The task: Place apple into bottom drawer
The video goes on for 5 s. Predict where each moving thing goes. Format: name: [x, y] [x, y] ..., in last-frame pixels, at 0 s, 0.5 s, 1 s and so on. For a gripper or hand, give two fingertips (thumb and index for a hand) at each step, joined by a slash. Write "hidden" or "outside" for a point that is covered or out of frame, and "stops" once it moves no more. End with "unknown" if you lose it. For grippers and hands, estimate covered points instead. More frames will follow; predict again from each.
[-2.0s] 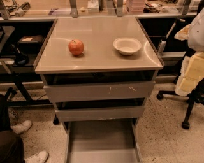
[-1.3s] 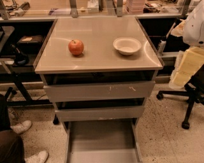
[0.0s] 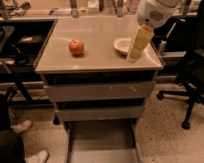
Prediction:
robot gripper: [131, 60]/[139, 20] [110, 55]/[118, 18] [92, 50]/[98, 19] [92, 51]/[98, 21] [87, 53]/[94, 25] [81, 56]/[89, 30] [78, 59]/[87, 35] [77, 59]/[86, 36] [74, 59]/[83, 36] [72, 58]/[80, 37] [72, 57]/[77, 40]
human hand: outside outside outside [2, 85]/[0, 89] [5, 87]/[1, 91] [9, 89]/[4, 93] [0, 86]/[0, 90] [4, 82]/[0, 87] [6, 80]/[1, 86] [5, 82]/[1, 88] outside

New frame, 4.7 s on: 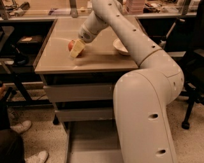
red apple: [76, 47] [76, 48] [76, 48] [77, 48] [82, 45] [87, 51] [93, 57] [94, 70] [97, 76] [105, 100] [107, 109]
robot gripper: [71, 58]/[79, 37] [72, 56]/[76, 41] [72, 55]/[75, 43] [73, 54]/[76, 43] [77, 52]/[80, 41] [82, 58]/[84, 47] [86, 64]/[88, 53] [86, 78]/[89, 66] [90, 84]/[92, 72] [97, 108]/[99, 97] [99, 116]/[101, 105]
human hand: [4, 85]/[1, 89] outside outside outside outside outside outside outside [4, 96]/[9, 100] outside outside

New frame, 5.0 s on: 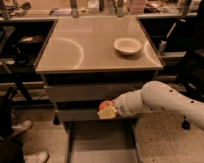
red apple: [107, 109] [106, 117] [106, 122] [106, 127] [106, 131] [105, 137] [104, 143] [103, 148] [101, 150] [100, 152] [99, 154]
robot gripper: [99, 116]/[101, 105] [99, 122]/[101, 113] [99, 127]/[100, 118] [99, 130]/[101, 123] [99, 133]/[101, 127] [98, 138]/[100, 134] [97, 144]/[99, 140] [96, 148]/[98, 145] [95, 149]/[97, 147] [95, 151]/[96, 150] [94, 152]/[95, 152]
human hand: outside [15, 95]/[18, 100] [12, 94]/[15, 98] [8, 92]/[11, 96] [4, 91]/[8, 95] [3, 89]/[6, 93] [2, 86]/[4, 91] [2, 84]/[5, 89] outside outside outside

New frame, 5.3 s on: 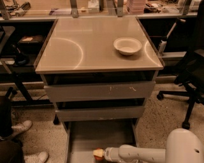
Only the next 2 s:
human hand: outside [0, 93]/[2, 98] [0, 95]/[1, 100] [0, 99]/[1, 103] [0, 102]/[1, 106]

